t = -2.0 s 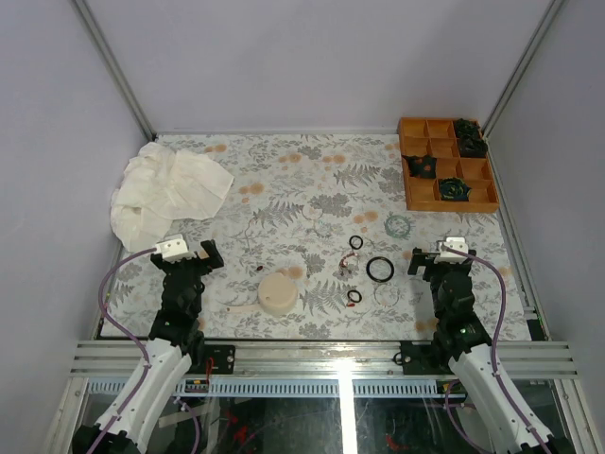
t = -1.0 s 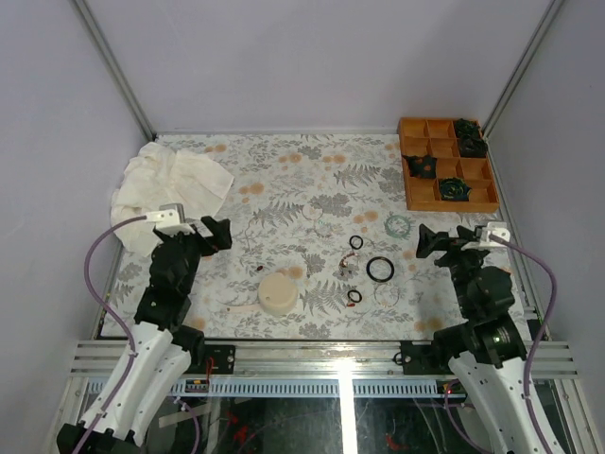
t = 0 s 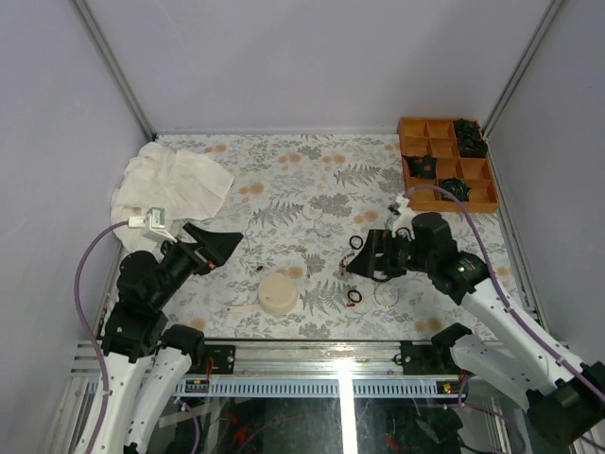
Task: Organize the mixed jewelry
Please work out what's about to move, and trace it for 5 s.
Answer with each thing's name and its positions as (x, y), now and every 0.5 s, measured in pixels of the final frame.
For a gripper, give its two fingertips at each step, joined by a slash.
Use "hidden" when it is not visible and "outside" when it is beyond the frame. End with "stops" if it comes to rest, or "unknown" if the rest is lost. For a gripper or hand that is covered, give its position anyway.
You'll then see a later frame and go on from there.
robot's left gripper: (226, 241)/(244, 234) (199, 261)/(221, 243) (203, 276)/(229, 257) (215, 284)/(239, 270) (218, 287)/(242, 272) (232, 287)/(239, 282) (240, 287)/(240, 286) (242, 276)/(242, 276) (243, 277)/(247, 273) (248, 282)/(250, 280) (247, 290)/(247, 290)
robot's right gripper: (347, 267)/(369, 266) (312, 279)/(340, 269) (285, 293)/(312, 276) (267, 310)/(290, 286) (269, 306)/(292, 282) (275, 295)/(285, 284) (276, 290)/(279, 287) (273, 287)/(275, 285) (260, 275)/(267, 268) (278, 279)/(286, 272) (272, 289)/(277, 284)

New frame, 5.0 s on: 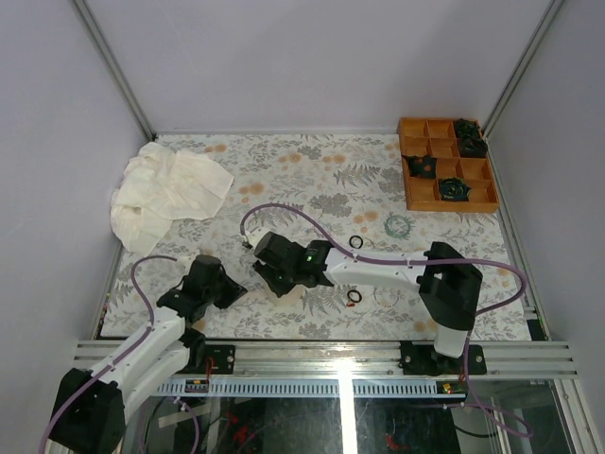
robot's left gripper: (247, 290)/(247, 290) (247, 289)/(247, 289) (247, 289)/(247, 289) (246, 290)/(246, 290) (246, 290)/(246, 290) (246, 290)/(246, 290) (245, 291)/(245, 291) (239, 287)/(249, 276) (231, 281)/(241, 268) stops
robot's right gripper: (272, 289)/(278, 284) (272, 291)/(276, 286) (268, 287)/(271, 284) (268, 284)/(272, 280) (267, 281)/(268, 280) (267, 280)/(267, 280) (259, 284)/(278, 266) (262, 288)/(289, 268) (260, 286)/(287, 268) (267, 283)/(295, 266) (268, 283)/(295, 267)

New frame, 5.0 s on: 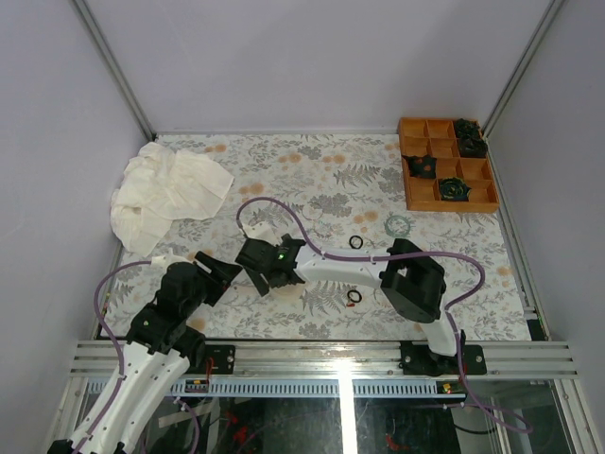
round beige jewelry case: (286, 282) (293, 281) (297, 281) (300, 281) (300, 281) (299, 280) (290, 277) (275, 278) stops
robot's left gripper: (232, 281)/(242, 268) (233, 284)/(243, 272) (241, 292)/(250, 281) (253, 297)/(262, 288) (251, 299)/(256, 293) (255, 295)/(255, 295) (257, 264)/(257, 264) (263, 256)/(263, 256) (258, 259)/(258, 259) (255, 263)/(255, 263) (248, 267)/(248, 267)
robot's right gripper: (268, 283)/(295, 267) (278, 279)/(290, 272) (285, 277)/(290, 274) (288, 278)/(297, 274) (289, 274)/(298, 269) (295, 277)/(304, 272) (297, 273)/(308, 268) (303, 276)/(316, 269) (280, 280)/(299, 272) (270, 276)/(286, 269) (278, 273)/(287, 270)

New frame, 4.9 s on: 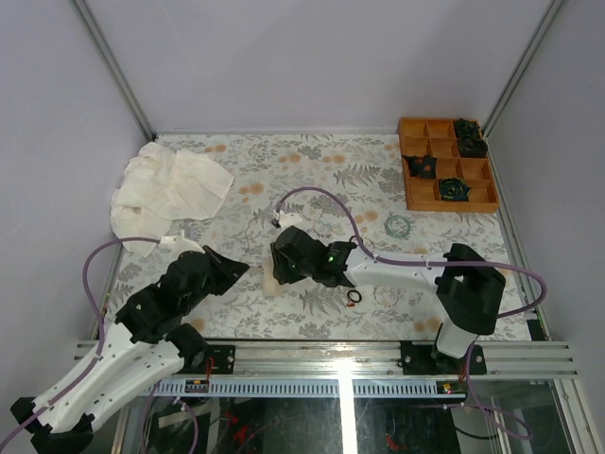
round beige jewelry case: (273, 276) (269, 282) (270, 281) (270, 281) (270, 281) (271, 284) (263, 286) (258, 288) (258, 288) (261, 282) (265, 273)
robot's left gripper: (249, 266)/(249, 266) (242, 272)/(242, 272) (238, 278)/(238, 278) (238, 279)/(238, 279) (232, 286)/(232, 286) (228, 291)/(228, 291) (222, 293)/(222, 293) stops
robot's right gripper: (276, 273)/(285, 270) (303, 281)/(312, 277) (277, 276)/(292, 268) (267, 270)/(275, 265) (270, 265)/(273, 264) (272, 266)/(274, 265) (310, 283)/(313, 281) (300, 281)/(316, 272) (273, 284)/(295, 270) (272, 287)/(285, 278) (283, 262)/(288, 258)

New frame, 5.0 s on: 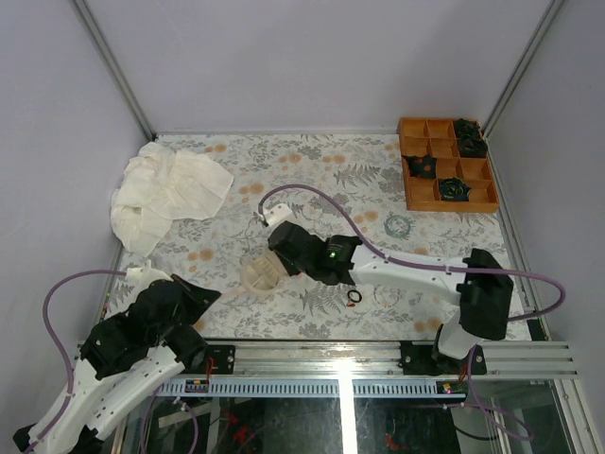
round beige jewelry case: (266, 272) (285, 252) (292, 256) (295, 278) (291, 292) (289, 297) (290, 297) (292, 296) stops
robot's left gripper: (220, 292)/(220, 292) (219, 299)/(233, 285) (239, 273)/(247, 266) (256, 277)/(258, 276) (270, 287)/(270, 287) (272, 296)/(272, 296) stops
robot's right gripper: (285, 258)/(290, 255) (305, 239)/(310, 235) (315, 239)/(321, 235) (320, 267)/(326, 264) (311, 280)/(317, 278) (309, 286)/(315, 284) (310, 287)/(316, 285) (314, 289)/(320, 287) (318, 289)/(330, 285) (329, 291)/(342, 286) (329, 294)/(340, 289)

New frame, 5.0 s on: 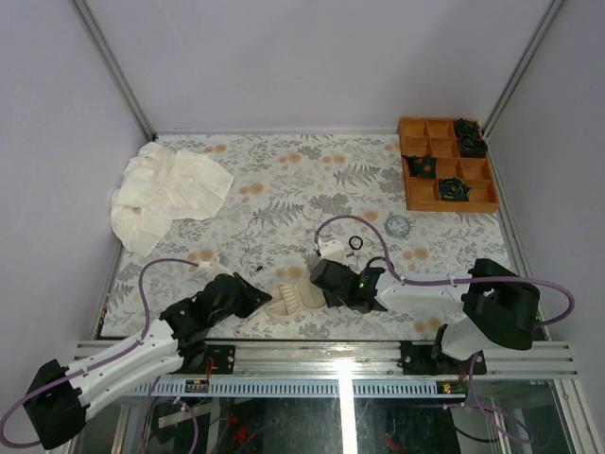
round beige jewelry case: (295, 297) (292, 297) (289, 297) (288, 298) stops
small black ring: hidden (354, 296) (354, 296) (354, 296) (354, 296) (354, 296) (354, 295) (354, 293) hidden (320, 274) (285, 277)
robot's right gripper: (329, 294)/(340, 289) (321, 283)/(335, 277) (318, 277)/(335, 270) (323, 278)/(341, 270) (348, 275)/(356, 273) (352, 290)/(362, 288) (353, 293)/(361, 290) (358, 290)/(358, 290) (365, 268)/(365, 268) (335, 268)/(335, 268) (285, 275)/(285, 275)

